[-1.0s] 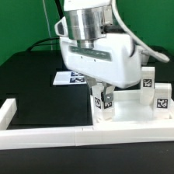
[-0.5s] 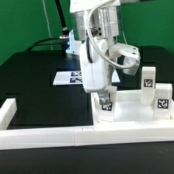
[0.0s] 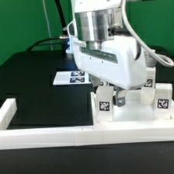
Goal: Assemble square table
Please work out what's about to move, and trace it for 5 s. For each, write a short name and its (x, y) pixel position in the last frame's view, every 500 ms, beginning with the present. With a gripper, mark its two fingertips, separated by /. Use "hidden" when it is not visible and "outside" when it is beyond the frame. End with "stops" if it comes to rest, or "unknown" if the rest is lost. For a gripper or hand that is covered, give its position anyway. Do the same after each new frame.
gripper: (100, 95)/(116, 104) (93, 97)/(121, 102) (94, 99)/(118, 101) (100, 99)/(111, 102) (104, 98)/(105, 103) (107, 98)/(105, 104) (97, 97)/(116, 105) (93, 101)/(124, 102) (98, 101)/(116, 102) (101, 100)/(110, 103) (108, 99)/(107, 105)

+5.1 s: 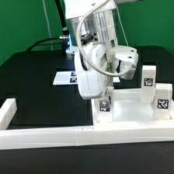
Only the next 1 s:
gripper: (108, 99)/(106, 105) (109, 99)/(104, 105) (111, 97)/(102, 107)

